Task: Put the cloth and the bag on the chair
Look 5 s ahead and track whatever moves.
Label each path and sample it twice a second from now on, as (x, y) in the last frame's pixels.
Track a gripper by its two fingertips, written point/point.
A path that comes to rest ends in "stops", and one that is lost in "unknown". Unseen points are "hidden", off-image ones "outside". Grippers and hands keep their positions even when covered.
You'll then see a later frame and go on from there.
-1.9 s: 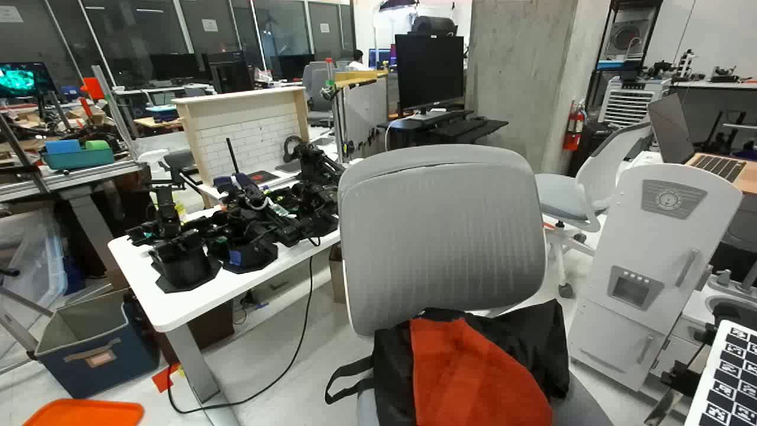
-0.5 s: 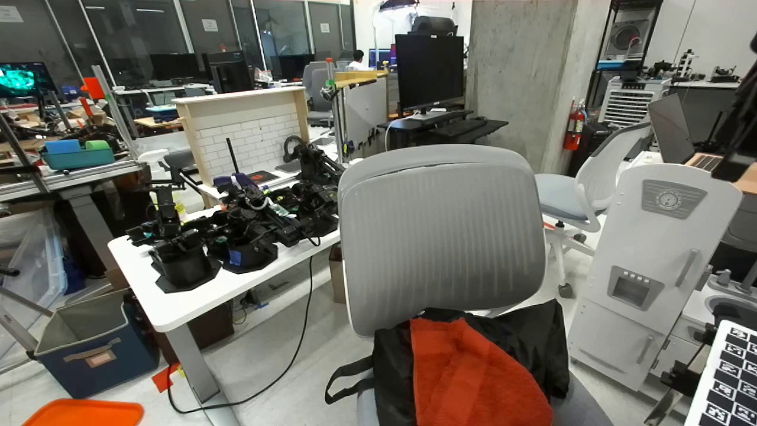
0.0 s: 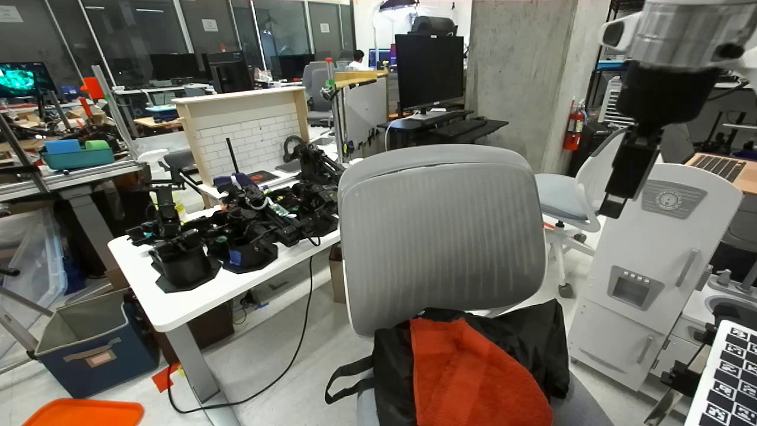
red cloth: (475, 381) (475, 381) (475, 381) (475, 381) (475, 381) (475, 381) (475, 381) (476, 380) (476, 376) (485, 348) (509, 274)
gripper: (624, 179)/(612, 211) (557, 229)/(541, 264) (533, 273)/(515, 310) (519, 308)/(501, 349) (512, 325)/(494, 367) (509, 330)/(491, 371) (505, 339)/(490, 375) (500, 352)/(495, 365) (497, 355)/(496, 357) (495, 311)/(494, 312) (515, 204)/(514, 205)

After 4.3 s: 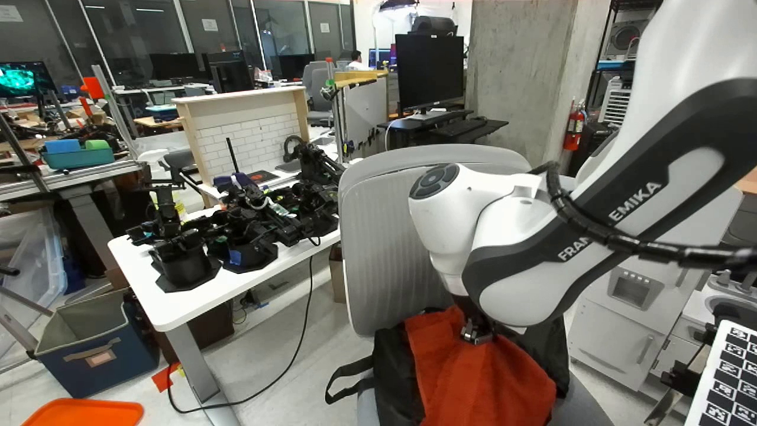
red cloth: (477, 373) (501, 298) (525, 224) (547, 154) (531, 137) (516, 119) (502, 108) (488, 100) (497, 111) (499, 121) (495, 125)
gripper: (493, 335)/(492, 337) (509, 244)/(508, 246) (538, 140)/(537, 142) (564, 101)/(563, 102) (546, 83)/(545, 84) (527, 62)/(526, 63) (508, 48)/(507, 49) (495, 32)/(493, 33) (514, 51)/(513, 52) (513, 61)/(512, 63) (507, 65)/(506, 67)

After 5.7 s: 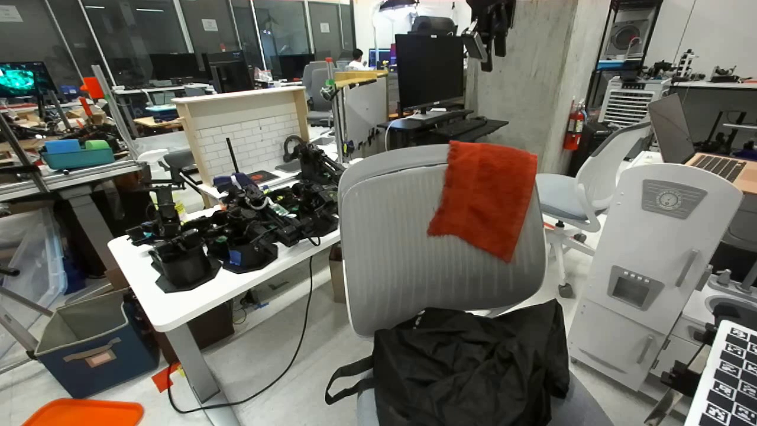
gripper: (500, 55)/(488, 68) (502, 52)/(478, 79) (488, 81)/(464, 107) (501, 76)/(475, 102) (482, 93)/(459, 120) (442, 139)/(420, 172) (454, 221)/(437, 263) (487, 301)/(484, 352) (484, 293)/(481, 340) (485, 307)/(481, 350) (499, 333)/(496, 377)

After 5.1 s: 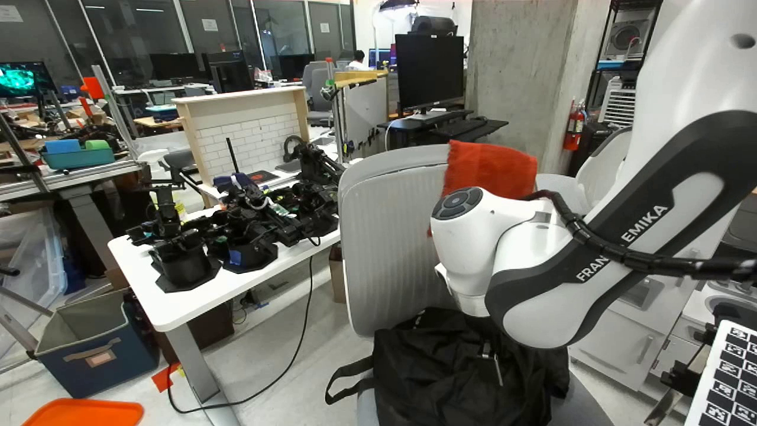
black bag: (468, 372) (468, 372) (468, 372) (466, 371) (462, 363) (455, 345) (449, 314) (436, 257) (423, 192) (446, 158) (469, 161)
gripper: (500, 335)/(497, 378) (506, 335)/(505, 378) (510, 346)/(510, 379) (507, 358)/(507, 367) (484, 345)/(484, 349) (455, 286)/(455, 289) (441, 221)/(440, 224) (431, 126)/(431, 129) (448, 18)/(447, 21) outside outside

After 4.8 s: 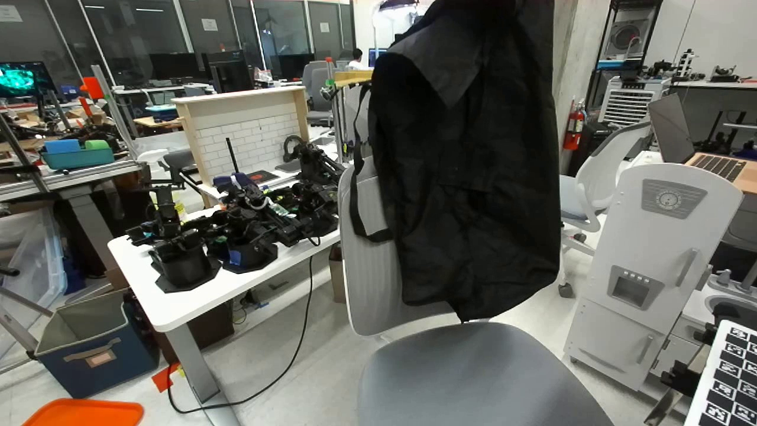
black bag: (466, 150) (473, 177) (480, 203) (487, 225) (493, 194) (499, 163) (505, 150) (516, 182) (510, 224) (507, 235) (507, 235)
gripper: outside (522, 14)/(521, 15) (520, 77)/(518, 79) (523, 102)/(522, 103) (513, 41)/(511, 42) outside outside (580, 43)/(577, 45) (598, 77)/(579, 91) (600, 89)/(572, 112) (532, 84)/(509, 105)

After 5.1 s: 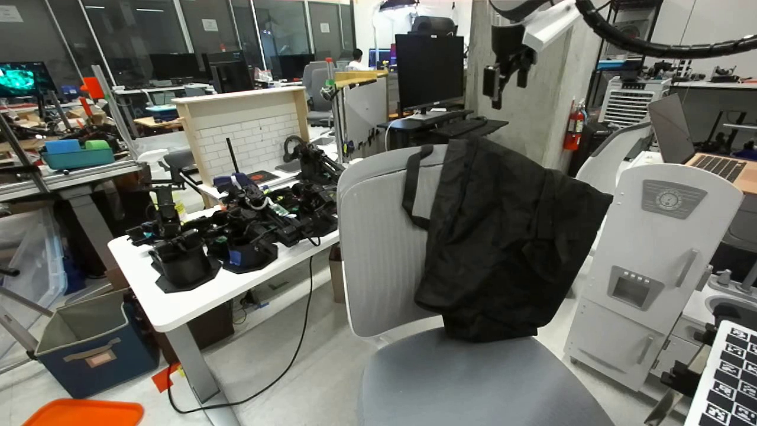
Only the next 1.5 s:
gripper: (520, 87)/(497, 107) (448, 116)/(428, 139) (400, 144)/(387, 172) (371, 173)/(359, 206)

